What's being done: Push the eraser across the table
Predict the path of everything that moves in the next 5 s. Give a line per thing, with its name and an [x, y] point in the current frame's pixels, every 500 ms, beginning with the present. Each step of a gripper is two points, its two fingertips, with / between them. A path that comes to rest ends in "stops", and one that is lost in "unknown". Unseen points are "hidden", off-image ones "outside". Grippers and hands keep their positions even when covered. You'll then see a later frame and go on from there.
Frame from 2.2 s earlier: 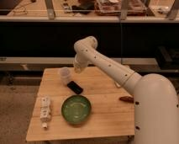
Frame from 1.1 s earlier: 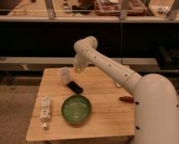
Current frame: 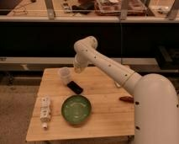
black eraser: [75, 87] [75, 87] [75, 87] [75, 87] [75, 87] [75, 87] [75, 87] [75, 87] [75, 87] [74, 88] [72, 90]
robot's right gripper: [78, 72]/[76, 72] [78, 72]/[76, 72] [78, 72]/[76, 72] [83, 72]/[81, 72] [81, 77]/[79, 76] [81, 77]/[79, 76] [81, 81]/[79, 80] [80, 81]/[79, 80] [80, 82]/[79, 81] [78, 85]/[76, 84] [75, 86]/[73, 85]

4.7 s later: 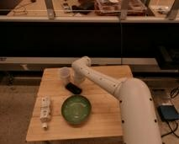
black eraser: [74, 89] [71, 91] [69, 95] [69, 98] [69, 100] [70, 103] [71, 104] [72, 105] stops
green bowl: [76, 110] [76, 110] [77, 110] [77, 111] [78, 112] [79, 115] [80, 116] [81, 118] stops
robot's right gripper: [77, 85]/[75, 84] [73, 86]/[72, 86] [71, 90]/[69, 89] [69, 92]/[67, 91] [69, 95]/[67, 94] [70, 97]/[68, 96] [72, 99]/[69, 98] [72, 101]/[70, 100] [75, 99]/[73, 98] [82, 96]/[80, 95] [84, 97]/[82, 97]

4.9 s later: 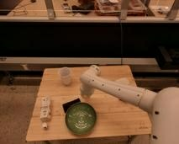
black eraser: [72, 106] [72, 106] [72, 106] [71, 106] [65, 110] [60, 114] [56, 119] [52, 124] [49, 127] [46, 131] [45, 132]
robot's right gripper: [85, 97]/[82, 97] [83, 97]/[81, 96] [82, 97]/[80, 97] [81, 99]/[79, 99] [75, 101]/[73, 102] [70, 105]/[68, 106] [65, 110]/[63, 111] [60, 113]/[58, 114] [57, 116]/[55, 117] [54, 118]/[52, 120] [52, 121]/[50, 122]

